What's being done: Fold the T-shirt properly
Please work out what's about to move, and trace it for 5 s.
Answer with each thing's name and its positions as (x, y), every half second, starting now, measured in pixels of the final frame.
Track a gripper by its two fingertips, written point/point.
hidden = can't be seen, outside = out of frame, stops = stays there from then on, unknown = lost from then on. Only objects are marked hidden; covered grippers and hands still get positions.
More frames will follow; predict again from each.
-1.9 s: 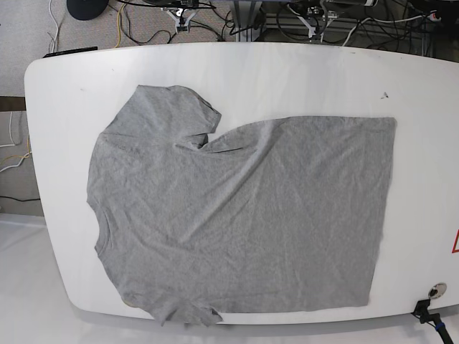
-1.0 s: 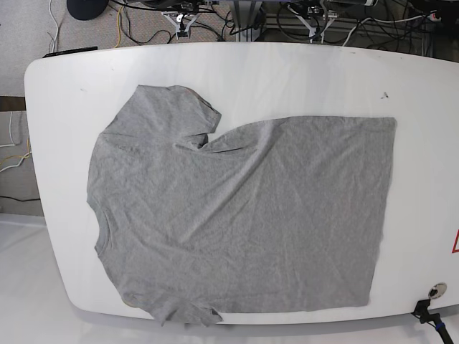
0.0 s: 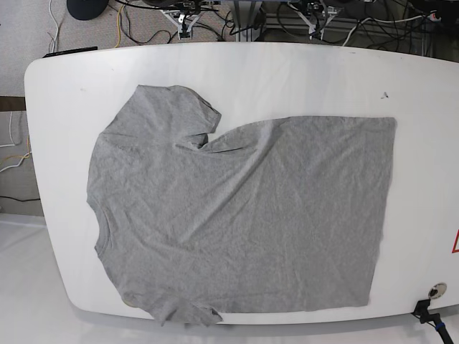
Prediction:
robot's left gripper: (307, 14)/(307, 14) (307, 14)/(307, 14) (308, 6)/(308, 6) outside outside outside outside (344, 22)/(343, 22) (356, 52)/(355, 52) (365, 83)/(364, 83) (368, 97)/(367, 97)
robot's right gripper: (186, 13)/(186, 13) (185, 12)/(185, 12) (184, 8)/(184, 8) outside outside outside outside outside (123, 13)/(120, 14) (100, 41)/(98, 41) (101, 56)/(100, 56)

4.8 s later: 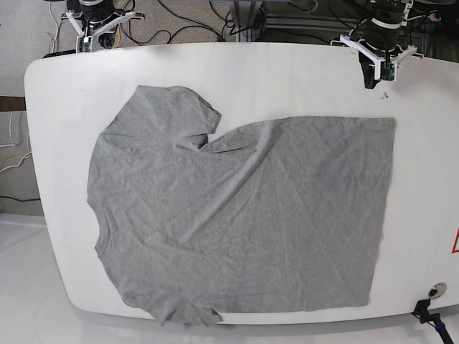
gray T-shirt: (235, 209) (235, 209) (235, 209) (235, 209) (235, 209) (235, 209) (235, 208) (236, 208) (237, 207) (242, 204) (248, 202)
robot's left gripper: (369, 88)/(368, 88) (361, 111)/(361, 111) (355, 124)/(350, 124) (394, 131)/(373, 137) (395, 126)/(372, 133) (396, 134)/(371, 142) (391, 131)/(371, 142) (383, 129)/(379, 131) (387, 129)/(382, 132) (391, 123)/(386, 126) (398, 124)/(391, 128)
robot's right gripper: (105, 50)/(104, 50) (99, 62)/(99, 62) (99, 65)/(98, 65) (98, 67)/(98, 67) (102, 72)/(102, 72) (103, 72)/(103, 72) (105, 73)/(104, 73) (105, 75)/(105, 75) (106, 75)/(105, 75) (114, 89)/(113, 89) (124, 87)/(117, 86)

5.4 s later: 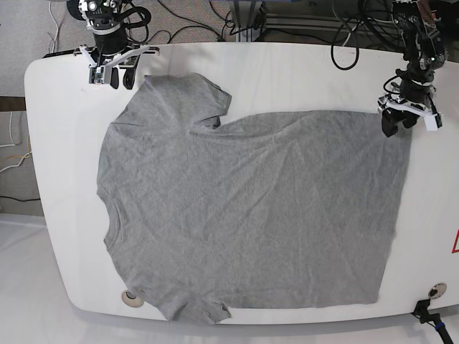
gray T-shirt: (249, 201) (249, 201) (249, 201) (249, 201) (249, 201) (249, 201) (249, 201) (249, 201) (249, 201) (246, 195) (237, 181)
robot's left gripper: (405, 128)/(389, 135) (432, 118)/(417, 127) (418, 121)/(404, 130) (399, 132)/(385, 140) (390, 136)/(390, 136) (391, 136)/(390, 136) (391, 136)/(391, 136) (391, 136)/(391, 136) (391, 135)/(391, 135) (391, 133)/(391, 134) (388, 115)/(388, 115)
robot's right gripper: (125, 90)/(113, 89) (127, 93)/(116, 93) (127, 93)/(116, 93) (127, 93)/(116, 92) (127, 96)/(115, 95) (153, 98)/(127, 92) (158, 83)/(138, 74) (173, 91)/(153, 83) (166, 99)/(155, 93) (161, 90)/(160, 90) (139, 65)/(139, 65)

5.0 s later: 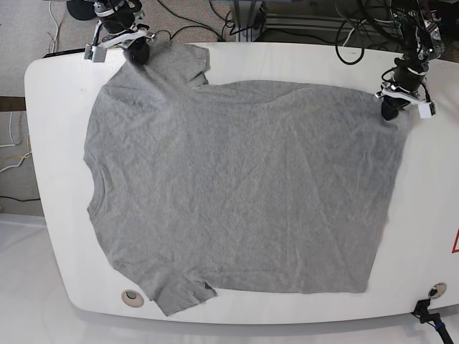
gray T-shirt: (237, 181) (234, 174) (231, 188) (229, 201) (227, 213) stops
robot's left gripper: (388, 115)/(388, 115) (385, 102)/(385, 102) (384, 152)/(384, 152) (375, 192)/(374, 192) (374, 208)/(374, 208) (377, 210)/(377, 210) (377, 210)/(376, 210) (386, 207)/(375, 213) (409, 194)/(396, 198) (405, 180)/(390, 181) (405, 177)/(390, 178)
robot's right gripper: (139, 65)/(139, 65) (144, 66)/(144, 66) (139, 109)/(138, 109) (136, 148)/(135, 148) (132, 178)/(132, 177) (126, 198)/(126, 197) (126, 198)/(126, 198) (134, 196)/(114, 192) (115, 176)/(92, 174) (94, 150)/(70, 148) (98, 138)/(76, 135)

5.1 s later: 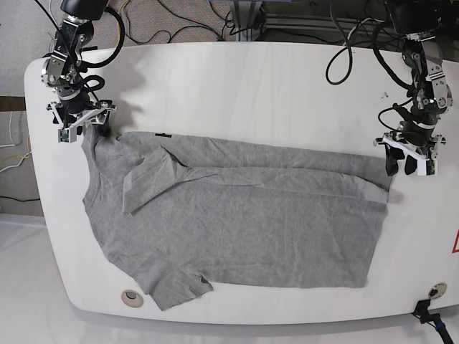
gray T-shirt: (227, 215) (227, 215) (227, 215) (227, 215) (227, 215) (229, 204) (242, 168) (248, 145) stops
robot's left gripper: (405, 176)/(390, 176) (405, 174)/(390, 175) (410, 166)/(396, 169) (400, 170)/(386, 173) (386, 171)/(386, 171) (387, 146)/(386, 146) (401, 102)/(400, 102) (408, 82)/(408, 82) (410, 81)/(409, 81) (416, 100)/(405, 99) (402, 130)/(391, 129)
robot's right gripper: (100, 138)/(78, 135) (92, 137)/(91, 137) (93, 137)/(91, 137) (92, 136)/(91, 136) (93, 137)/(91, 136) (95, 119)/(94, 119) (100, 87)/(99, 87) (101, 63)/(99, 63) (101, 64)/(99, 64) (105, 75)/(93, 76) (108, 112)/(92, 114)

